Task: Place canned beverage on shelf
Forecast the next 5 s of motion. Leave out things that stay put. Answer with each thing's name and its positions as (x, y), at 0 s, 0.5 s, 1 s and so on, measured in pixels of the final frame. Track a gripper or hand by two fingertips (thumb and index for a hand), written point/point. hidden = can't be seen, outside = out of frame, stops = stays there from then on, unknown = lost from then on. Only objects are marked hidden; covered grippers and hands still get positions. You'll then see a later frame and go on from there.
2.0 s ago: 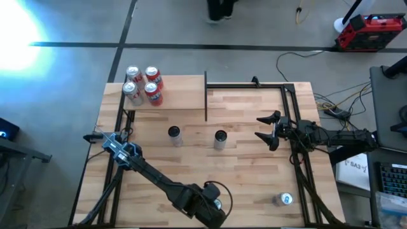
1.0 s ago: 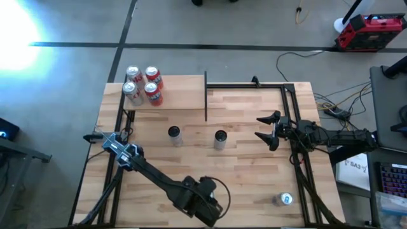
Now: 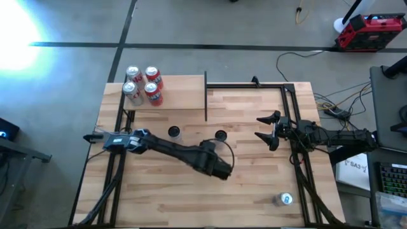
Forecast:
robot's left gripper: (200, 157)/(210, 161) (196, 147)/(206, 150) (187, 143)/(197, 144) (176, 145)/(186, 147) (175, 147)/(186, 148) (175, 149)/(187, 149) (175, 162)/(187, 161) (187, 174)/(199, 173) (199, 178)/(211, 181) (204, 172)/(217, 176) (214, 150)/(226, 156)

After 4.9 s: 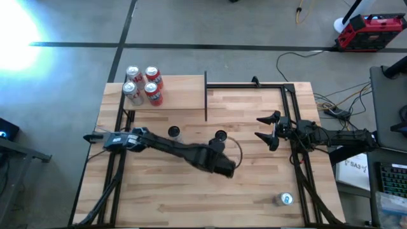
silver can with black top: (220, 140) hidden (220, 140) (220, 140) (218, 141) (214, 143) (210, 145) (204, 145) (204, 142) (211, 146) (213, 146)
robot's left gripper: (213, 155)/(224, 161) (211, 138)/(223, 144) (213, 134)/(227, 141) (214, 130)/(229, 138) (215, 132)/(227, 139) (215, 134)/(223, 141) (211, 136)/(218, 145) (203, 136)/(210, 144) (204, 132)/(211, 140) (211, 137)/(218, 146) (213, 144)/(219, 153)

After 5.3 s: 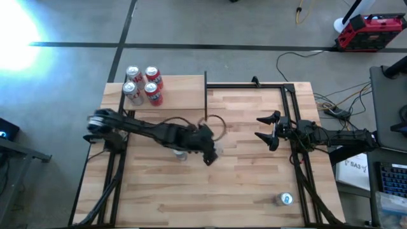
silver can with black top: (214, 146) (200, 139) hidden hidden hidden (194, 138) stops
robot's left gripper: (209, 140)/(216, 148) (192, 132)/(199, 140) (191, 131)/(197, 140) (193, 130)/(197, 140) (193, 129)/(199, 140) (190, 120)/(200, 134) (196, 101)/(208, 115) (189, 96)/(202, 110) (165, 101)/(175, 112) (154, 106)/(162, 115) (155, 113)/(160, 123)

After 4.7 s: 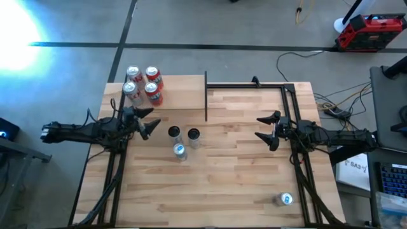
robot's left gripper: (154, 109)/(161, 119) (154, 112)/(158, 123) (155, 113)/(159, 124) (156, 114)/(161, 125) (157, 115)/(163, 126) (158, 115)/(164, 127) (159, 116)/(164, 127) (159, 116)/(165, 127) (159, 116)/(165, 128) (154, 112)/(158, 123) (152, 111)/(155, 121)
robot's right gripper: (255, 133)/(257, 120) (255, 133)/(257, 120) (254, 136)/(256, 122) (254, 136)/(256, 121) (255, 128)/(258, 115) (243, 125)/(249, 114) (223, 130)/(233, 123) (208, 133)/(221, 126) (202, 133)/(215, 127) (199, 134)/(212, 128) (197, 133)/(210, 128)

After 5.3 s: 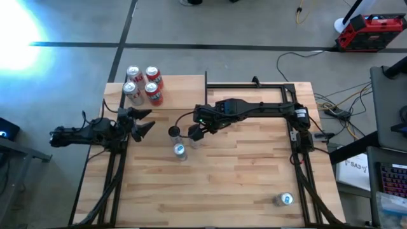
robot's right gripper: (194, 133)/(207, 128) (194, 139)/(204, 128) (193, 143)/(200, 130) (187, 143)/(195, 130) (185, 140)/(195, 129) (187, 138)/(194, 130) (191, 136)/(199, 128) (191, 131)/(200, 124) (193, 124)/(202, 116) (194, 110)/(203, 102) (194, 102)/(202, 93)

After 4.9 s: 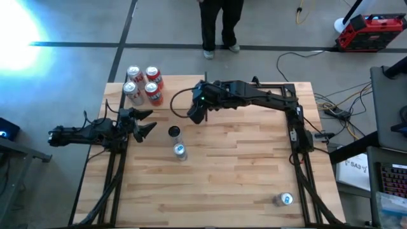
human hand: (203, 1)/(201, 2) (202, 3)/(200, 6) (205, 12)/(203, 15) (211, 13)/(209, 16) (248, 10)/(244, 13) (288, 12)/(285, 15) (328, 34)/(324, 37) (382, 46)/(377, 50) (402, 55)/(396, 58) outside outside
robot's right gripper: (194, 104)/(202, 95) (194, 94)/(202, 86) (193, 94)/(199, 84) (193, 87)/(200, 79) (193, 87)/(201, 79) (193, 88)/(201, 79) (189, 90)/(199, 81) (187, 88)/(200, 80) (190, 87)/(200, 82) (194, 80)/(205, 77) (192, 81)/(203, 78)

